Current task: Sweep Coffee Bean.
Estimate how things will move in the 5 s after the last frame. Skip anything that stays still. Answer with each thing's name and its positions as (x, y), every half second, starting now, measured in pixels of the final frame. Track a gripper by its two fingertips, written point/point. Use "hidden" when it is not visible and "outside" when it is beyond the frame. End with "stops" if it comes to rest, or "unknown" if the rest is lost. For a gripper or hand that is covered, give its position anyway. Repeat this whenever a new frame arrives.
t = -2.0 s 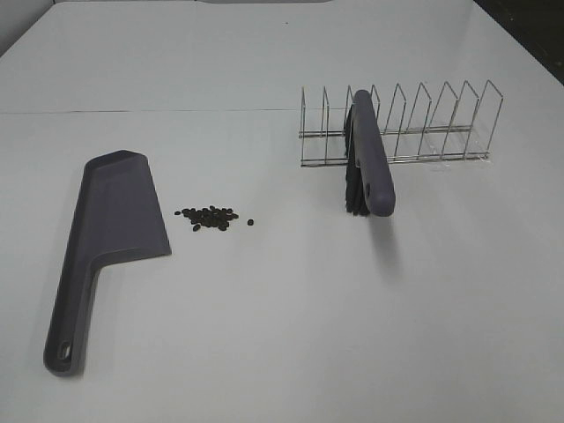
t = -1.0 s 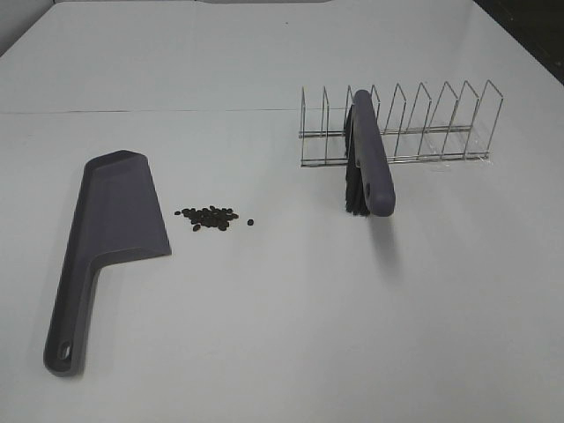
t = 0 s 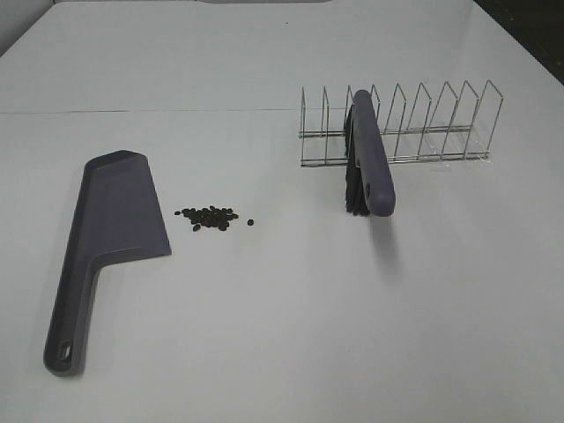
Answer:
dark grey dustpan: (107, 240) (107, 240) (107, 240) (107, 240) (107, 240) (107, 240) (107, 240) (102, 240) (88, 241) (78, 241) (69, 215)
left gripper: outside outside outside outside outside outside (80, 254)/(12, 280) (105, 285)/(31, 309) (80, 298)/(27, 311) (59, 308)/(20, 310) (34, 284)/(8, 283)

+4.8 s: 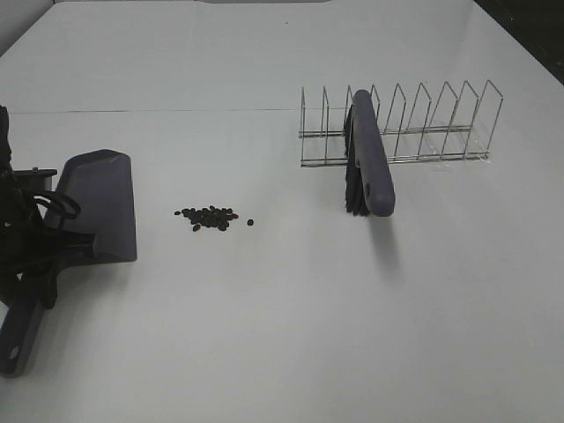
dark grey dustpan: (76, 241) (59, 177) (45, 187) (31, 202) (34, 203) stops
left gripper: (50, 308)/(12, 307) (10, 249)/(1, 247) outside outside outside outside outside outside outside outside outside
right gripper: outside outside outside outside outside (525, 82)/(562, 86) (455, 71)/(505, 75) (382, 61)/(443, 65) (360, 114)/(412, 115) (360, 132)/(399, 132) (362, 144)/(390, 141)

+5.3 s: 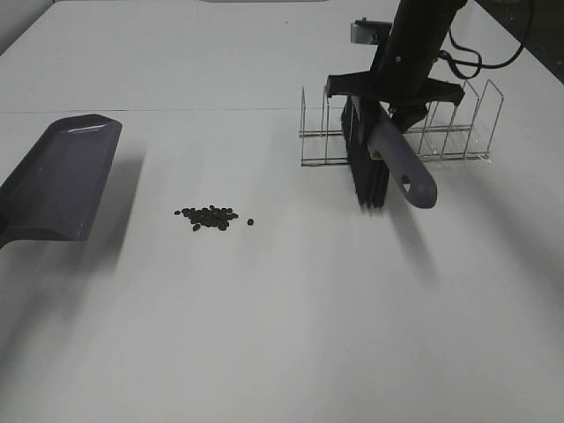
dark grey dustpan: (38, 204) (36, 205) (29, 210) (50, 220) (89, 233) (114, 239) (118, 244) (118, 244) (120, 245) (110, 229) (94, 206)
grey hand brush with black bristles: (381, 151) (410, 84) (448, 108) (428, 162) (359, 202) (295, 206) (253, 227) (182, 237) (156, 196) (206, 157) (278, 124)
left gripper: outside outside outside outside (24, 286)/(3, 274) (50, 299)/(22, 284) (59, 308)/(29, 291) (59, 308)/(29, 292) (63, 309)/(32, 292) (58, 295)/(26, 281) (49, 274)/(16, 265)
right gripper: (367, 137)/(394, 134) (389, 70)/(425, 60) (419, 96)/(461, 81) (396, 154)/(432, 137) (327, 197)/(354, 179) (267, 200)/(292, 185) (221, 214)/(247, 200) (156, 220)/(190, 210) (133, 182)/(170, 173) (178, 146)/(215, 133) (242, 112)/(281, 95)

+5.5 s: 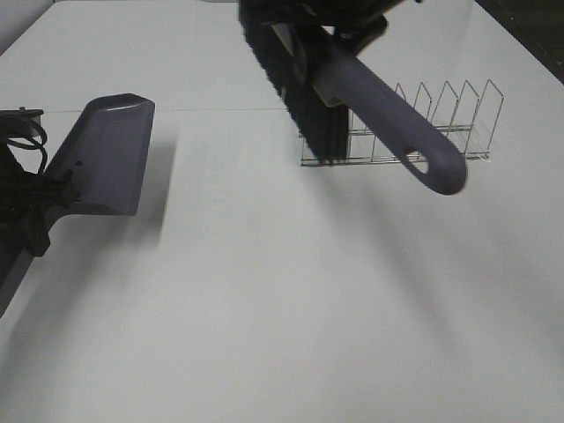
dark grey dustpan: (80, 185) (81, 184) (81, 184) (82, 184) (82, 184) (83, 185) (83, 185) (83, 185) (83, 186) (87, 186) (93, 183)
grey hand brush with black bristles: (345, 93) (463, 181) (443, 173) (417, 159) (403, 144) (401, 129) (402, 119) (398, 138) (397, 142) (402, 143) (406, 144)
pile of coffee beans: (63, 182) (64, 182) (65, 182) (65, 182) (65, 183) (66, 184) (66, 184) (66, 184) (66, 185) (69, 187) (75, 185)
left gripper: (41, 256)/(7, 250) (41, 254)/(8, 249) (42, 253)/(8, 249) (42, 253)/(9, 249) (42, 253)/(9, 249) (42, 253)/(9, 249) (42, 253)/(9, 249) (42, 253)/(9, 249) (43, 253)/(10, 249) (47, 253)/(13, 250) (57, 250)/(21, 247)
right gripper: (302, 81)/(342, 60) (433, 178)/(471, 159) (419, 167)/(454, 153) (398, 148)/(429, 140) (388, 132)/(419, 127) (388, 120)/(421, 114) (388, 108)/(423, 101) (386, 125)/(415, 119) (372, 124)/(416, 125) (373, 82)/(430, 84) (380, 27)/(445, 32)

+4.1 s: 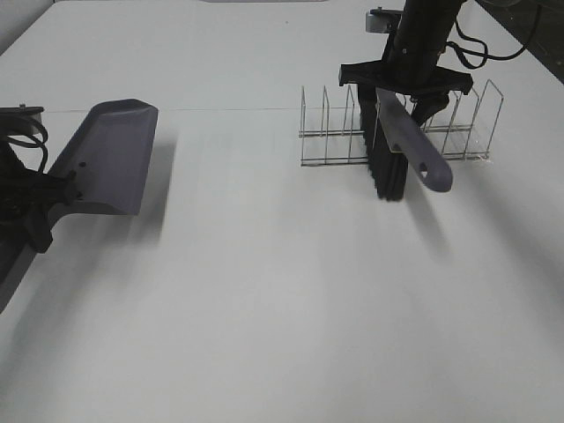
dark grey dustpan: (83, 186) (88, 187) (95, 182) (120, 193) (132, 195) (135, 188) (138, 190) (141, 196) stops
pile of coffee beans: (66, 185) (70, 187) (76, 185) (102, 197) (114, 199) (116, 192) (120, 196) (124, 206) stops
left gripper: (43, 253)/(10, 249) (48, 254)/(13, 250) (60, 249)/(23, 246) (89, 256)/(53, 253) (103, 256)/(69, 253) (109, 248)/(76, 246) (116, 245)/(76, 247) (124, 243)/(72, 250) (131, 226)/(67, 232) (116, 159)/(46, 160) (88, 107)/(11, 104)
right gripper: (370, 123)/(416, 125) (373, 76)/(432, 78) (382, 18)/(447, 24) (421, 52)/(496, 52) (446, 100)/(527, 97) (460, 138)/(542, 135) (464, 150)/(547, 147) (464, 150)/(547, 147) (464, 147)/(546, 145) (485, 119)/(559, 115) (526, 126)/(562, 123)

